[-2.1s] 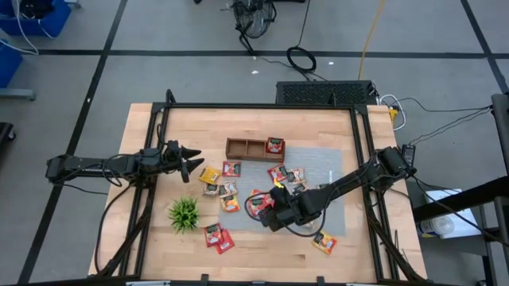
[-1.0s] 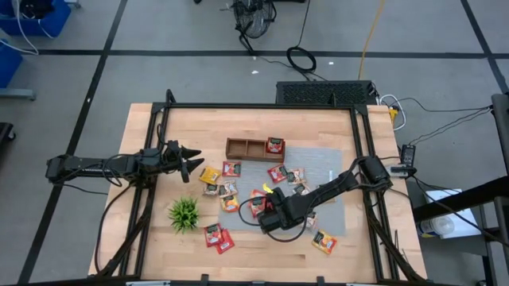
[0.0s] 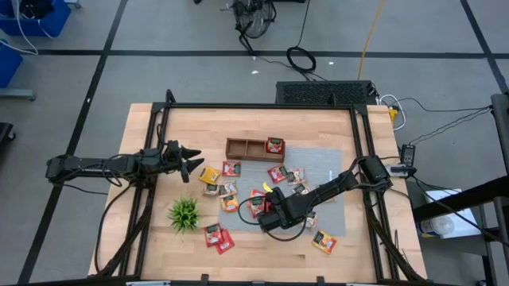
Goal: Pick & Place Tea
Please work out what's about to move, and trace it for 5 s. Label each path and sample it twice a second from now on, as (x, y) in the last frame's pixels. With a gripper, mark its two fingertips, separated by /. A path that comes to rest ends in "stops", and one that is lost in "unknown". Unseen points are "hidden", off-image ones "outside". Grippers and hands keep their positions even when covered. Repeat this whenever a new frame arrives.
robot's right gripper: (273, 208)/(273, 208) (271, 208)/(272, 208) (271, 210)/(276, 207) (265, 212)/(267, 201) (266, 211)/(262, 201) (266, 212)/(263, 201) (259, 207)/(257, 195) (252, 201)/(250, 192) (251, 202)/(249, 193) (249, 204)/(246, 195) (249, 206)/(247, 198)

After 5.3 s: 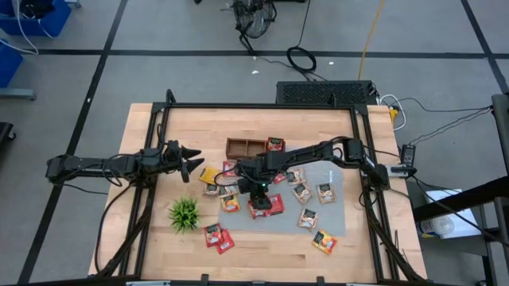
robot's right gripper: (252, 208)/(249, 200) (253, 207)/(251, 200) (254, 201)/(253, 200) (253, 195)/(252, 194) (249, 197)/(248, 192) (257, 204)/(256, 198) (258, 213)/(257, 204) (256, 214)/(256, 205) (257, 216)/(256, 207) (258, 218)/(257, 211) (254, 215)/(254, 215)

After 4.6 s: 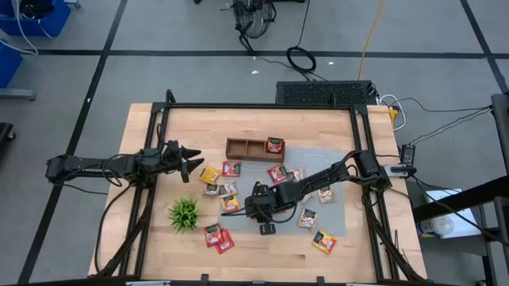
robot's right gripper: (258, 217)/(257, 212) (254, 214)/(254, 214) (254, 208)/(254, 208) (263, 190)/(263, 190) (270, 179)/(270, 179) (271, 160)/(271, 160) (280, 149)/(280, 149) (268, 138)/(268, 138) (270, 143)/(270, 143) (269, 145)/(270, 141) (260, 141)/(262, 133)

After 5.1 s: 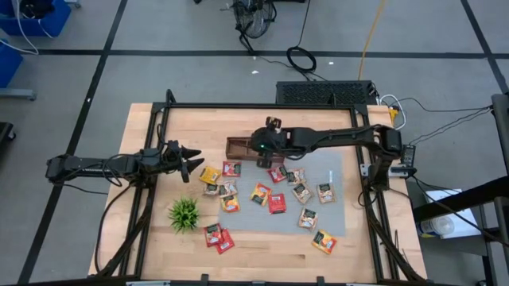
robot's right gripper: (256, 142)/(258, 134) (250, 161)/(253, 151) (252, 189)/(253, 179) (264, 213)/(264, 202) (275, 211)/(275, 199) (271, 207)/(271, 195) (268, 201)/(269, 189) (266, 197)/(269, 186) (268, 200)/(272, 189) (272, 205)/(275, 195) (274, 205)/(276, 199)

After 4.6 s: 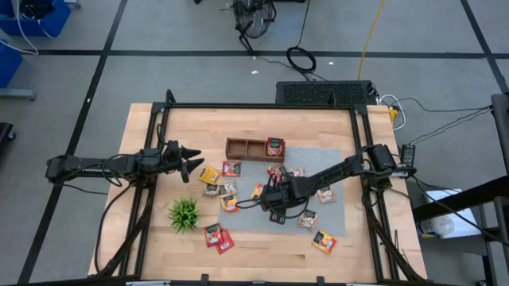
plain red tea packet: (277, 203) (276, 204) (277, 205) (281, 204) (285, 195) (277, 169) (274, 151) hidden hidden (273, 142) (273, 144)
robot's right gripper: (272, 206)/(275, 195) (275, 204)/(275, 201) (275, 201)/(275, 201) (279, 197)/(279, 196) (286, 188)/(286, 188) (279, 159)/(279, 159) (276, 137)/(276, 137) (274, 119)/(274, 119) (276, 130)/(276, 130) (273, 137)/(273, 137) (275, 139)/(275, 139)

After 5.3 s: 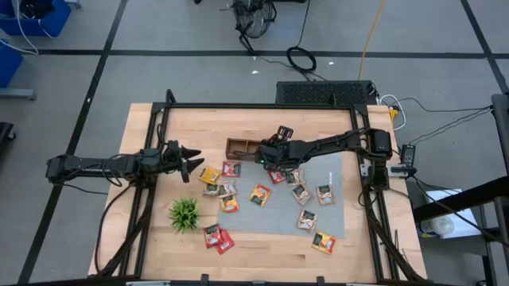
robot's right gripper: (271, 141)/(272, 140) (270, 142)/(273, 136) (269, 132)/(273, 124) (267, 130)/(271, 121) (270, 141)/(275, 132) (271, 151)/(278, 145) (271, 153)/(279, 150) (265, 165)/(273, 160) (263, 172)/(270, 167) (271, 177)/(278, 172) (266, 177)/(273, 172)

